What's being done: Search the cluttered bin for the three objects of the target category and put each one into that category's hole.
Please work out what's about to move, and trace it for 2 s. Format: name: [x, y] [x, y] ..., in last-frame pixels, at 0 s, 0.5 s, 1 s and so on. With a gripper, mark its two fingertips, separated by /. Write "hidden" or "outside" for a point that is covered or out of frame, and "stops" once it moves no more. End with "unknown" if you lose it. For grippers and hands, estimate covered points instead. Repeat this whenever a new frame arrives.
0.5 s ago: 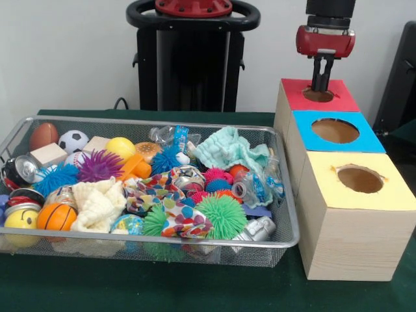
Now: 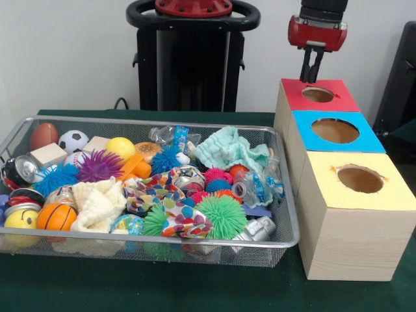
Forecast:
gripper: [306, 84]/[306, 84] [304, 68]/[304, 68] [320, 64]/[320, 64] [311, 69]/[311, 69] [309, 71]/[309, 71]

